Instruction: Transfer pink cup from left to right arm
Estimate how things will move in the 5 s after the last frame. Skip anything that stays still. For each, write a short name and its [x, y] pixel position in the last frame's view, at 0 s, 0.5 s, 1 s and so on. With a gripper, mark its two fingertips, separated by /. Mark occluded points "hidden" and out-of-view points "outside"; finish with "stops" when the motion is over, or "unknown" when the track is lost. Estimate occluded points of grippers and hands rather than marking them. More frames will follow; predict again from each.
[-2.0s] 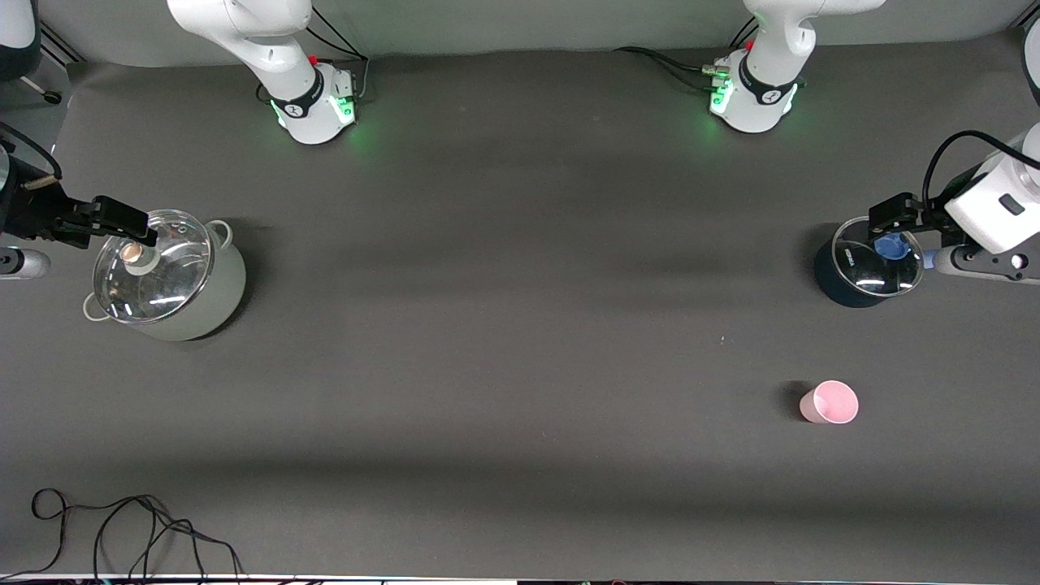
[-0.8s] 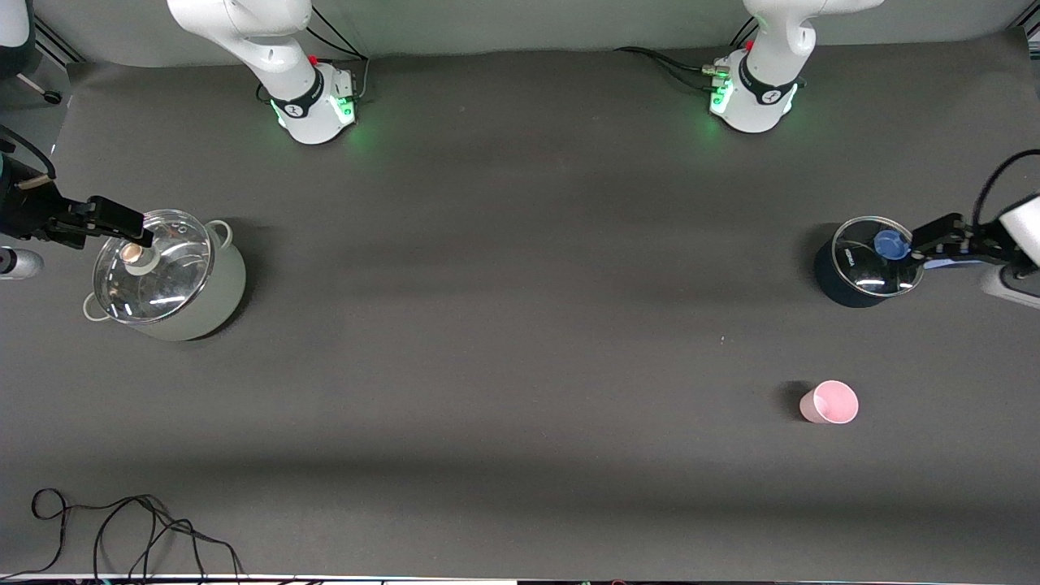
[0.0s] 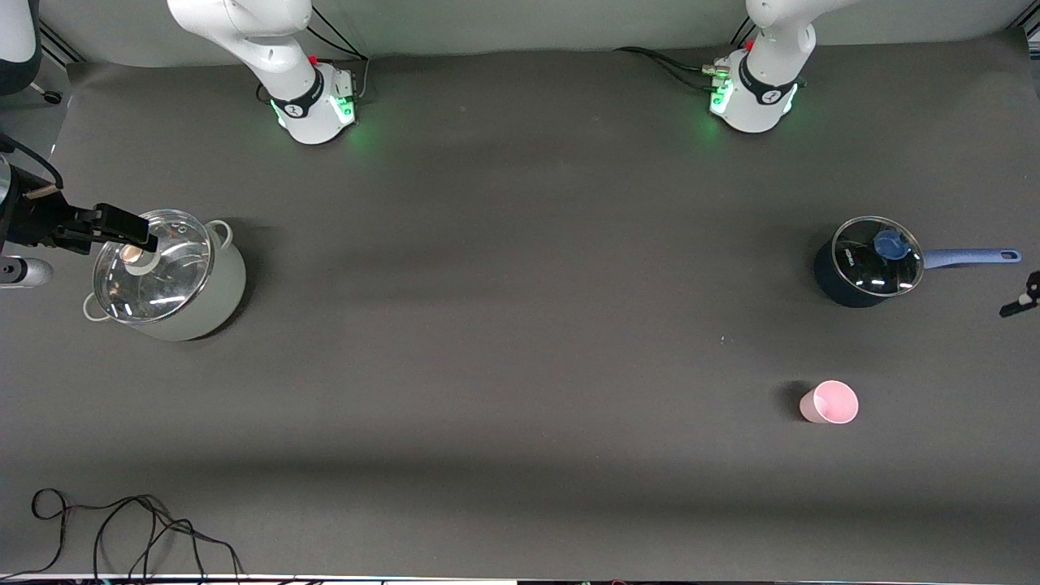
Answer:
robot's left gripper: [1002, 314]/outside [949, 350]/[979, 402] [903, 376]/[929, 426] [873, 390]/[898, 435] [853, 386]/[875, 430] [834, 377]/[853, 422] [832, 370]/[851, 414] [829, 368]/[849, 411] [821, 372]/[841, 416] [817, 379]/[837, 422] [812, 384]/[834, 427]

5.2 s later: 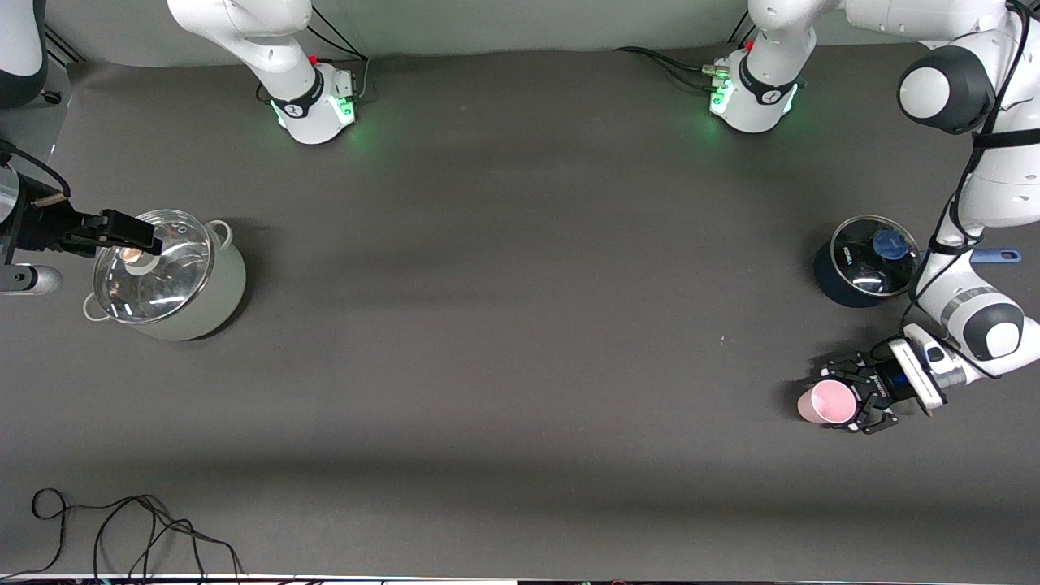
pink cup: [827, 403] [834, 411] [842, 419] [862, 425] [857, 427] [784, 408] [658, 333] [553, 252] [518, 225] stops
robot's left gripper: [811, 385]/[832, 427] [811, 394]/[826, 424] [819, 404]/[836, 434] [845, 409]/[862, 441] [850, 405]/[865, 440] [766, 394]/[785, 432] [636, 312]/[658, 349] [534, 236]/[554, 270] [513, 216]/[532, 249] stops
robot's right gripper: [97, 251]/[158, 249] [97, 251]/[158, 249] [97, 251]/[158, 249] [97, 251]/[158, 249] [97, 251]/[158, 248] [97, 251]/[158, 249] [96, 251]/[157, 249] [115, 244]/[169, 253] [199, 218]/[239, 251] [329, 172]/[361, 219] [417, 159]/[440, 210]

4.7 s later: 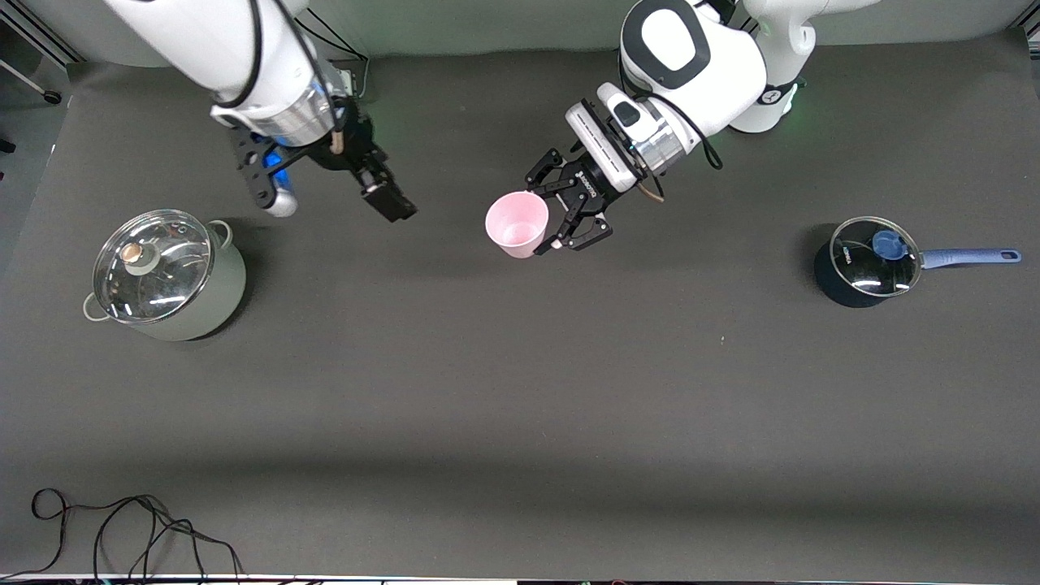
pink cup: [517, 224] [520, 226] [520, 226] [520, 226] [516, 229] [508, 234] [453, 253] [377, 278] [301, 303] [291, 317] [287, 330]
robot's left gripper: [512, 217]/[534, 251] [514, 219]/[536, 253] [514, 219]/[536, 253] [513, 219]/[536, 253] [510, 215]/[532, 250] [513, 217]/[536, 253] [521, 217]/[557, 267] [594, 290]/[634, 338] [686, 301]/[711, 354] [768, 258]/[790, 306] [839, 237]/[882, 278]
robot's right gripper: [383, 163]/[409, 212] [448, 152]/[469, 203] [498, 149]/[522, 198] [505, 168]/[526, 211] [516, 198]/[519, 204] [511, 203]/[512, 206] [467, 238]/[469, 240] [374, 264]/[376, 266] [281, 292]/[283, 293] [263, 315]/[266, 316] [264, 332]/[266, 332]

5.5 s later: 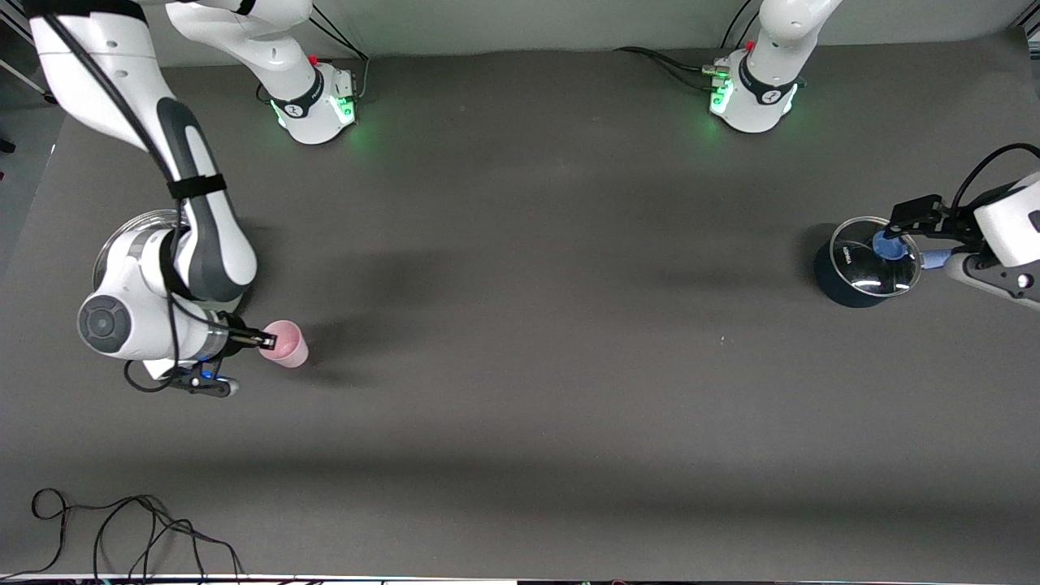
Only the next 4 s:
robot's left gripper: [889, 233]/[949, 256] [899, 223]/[971, 234] [895, 227]/[966, 236] [881, 231]/[952, 241] stops
robot's right gripper: [267, 338]/[269, 338] [259, 342]/[261, 343] [248, 341]/[272, 346] [204, 327]/[249, 334] [154, 281]/[204, 285] [106, 233]/[163, 237] stops

